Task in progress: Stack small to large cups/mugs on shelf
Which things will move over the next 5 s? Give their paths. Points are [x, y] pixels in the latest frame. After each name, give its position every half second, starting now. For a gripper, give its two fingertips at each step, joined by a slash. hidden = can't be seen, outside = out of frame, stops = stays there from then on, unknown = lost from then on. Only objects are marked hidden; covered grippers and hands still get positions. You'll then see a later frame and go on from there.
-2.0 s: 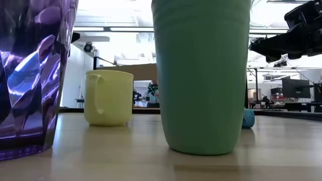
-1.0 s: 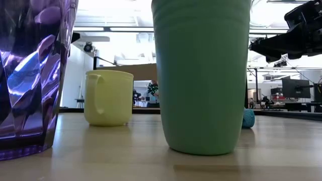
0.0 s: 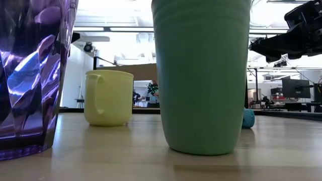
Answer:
robot's left gripper: [80, 36]/[75, 33] [80, 36]/[75, 33] [80, 36]/[75, 33] [80, 29]/[74, 25] [77, 21]/[71, 14] [79, 37]/[73, 29] [80, 40]/[75, 32] outside outside [115, 47]/[112, 42] [115, 44]/[113, 39]
robot's right gripper: [261, 52]/[253, 56] [261, 52]/[253, 56] [261, 52]/[253, 56] [261, 52]/[253, 56] [261, 51]/[253, 56] [258, 52]/[251, 56] [256, 44]/[250, 49] outside [279, 1]/[265, 9] [252, 10]/[245, 18] [245, 3]/[238, 13]

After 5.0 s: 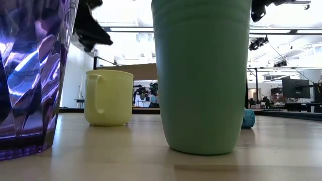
yellow mug: [109, 98] [109, 98] [109, 98] [109, 98] [108, 98] [105, 98] [110, 75] [113, 47] [123, 38] [125, 42] [128, 51]
robot's left gripper: [115, 44]/[113, 39] [119, 57]/[117, 57] [124, 67]/[121, 66] [121, 78]/[118, 77] [123, 84]/[121, 85] [121, 84]/[120, 84] [125, 57]/[125, 57] [128, 30]/[128, 30] [132, 19]/[132, 19] [128, 33]/[128, 33] [135, 43]/[135, 43]
robot's right gripper: [245, 3]/[238, 13] [239, 3]/[232, 12] [245, 9]/[236, 18] [243, 6]/[235, 15] [243, 6]/[235, 16] [244, 6]/[235, 16] [244, 6]/[235, 16] [244, 7]/[236, 17] [244, 7]/[236, 17] outside/[231, 7] outside/[219, 7]

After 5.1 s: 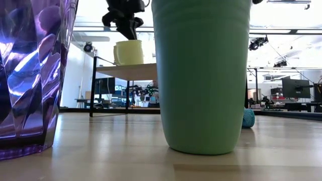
robot's left gripper: [136, 45]/[136, 45] [137, 46]/[137, 46] [139, 46]/[139, 46] [138, 49]/[138, 49] [141, 53]/[140, 53] [139, 52]/[139, 52] [139, 52]/[138, 52] [140, 51]/[140, 51] [141, 51]/[140, 51] [140, 51]/[140, 51] [138, 53]/[136, 53]
robot's right gripper: [223, 3]/[217, 12] [220, 12]/[214, 20] [221, 14]/[215, 23] [221, 14]/[215, 23] [223, 16]/[217, 25] [223, 16]/[217, 25] [223, 16]/[217, 25] [223, 16]/[217, 25] [224, 22]/[218, 30] [224, 23]/[218, 31] [222, 20]/[216, 28]

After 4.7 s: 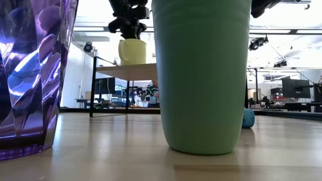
robot's left gripper: [139, 52]/[139, 52] [139, 53]/[136, 53] [142, 51]/[139, 52] [142, 51]/[139, 52] [141, 51]/[139, 52] [141, 47]/[139, 48] [135, 28]/[133, 29] outside outside outside outside
robot's right gripper: [224, 23]/[218, 31] [222, 20]/[216, 28] [222, 20]/[216, 28] [222, 20]/[216, 28] [222, 20]/[216, 28] [222, 20]/[216, 28] [222, 20]/[216, 28] [218, 3]/[212, 15] outside/[218, 10] outside outside/[205, 9]

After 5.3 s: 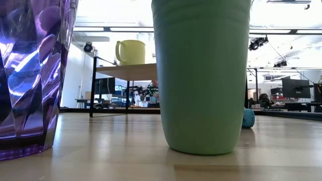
tall green cup: [202, 69] [202, 69] [202, 69] [202, 69] [204, 69] [202, 55] [176, 25] [156, 9] [147, 5] [140, 1] [155, 4]
robot's right gripper: outside/[194, 21] [198, 22]/[196, 38] [202, 34]/[199, 50] [206, 51]/[205, 61] [206, 56]/[206, 57] [206, 56]/[206, 56] [191, 6]/[191, 6] [181, 1]/[181, 1] [173, 3]/[173, 3] outside outside

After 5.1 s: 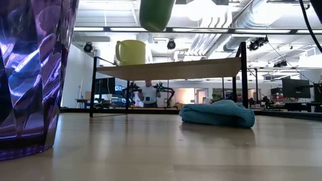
tall green cup: [157, 4] [165, 17] [170, 25] [170, 31] [170, 36] [170, 41] [172, 43] stops
robot's right gripper: [171, 2]/[171, 2] [173, 18]/[173, 18] [177, 26]/[177, 26] [180, 32]/[180, 32] [180, 32]/[180, 32] [177, 40]/[177, 40] [178, 42]/[178, 42] [178, 45]/[178, 45] stops

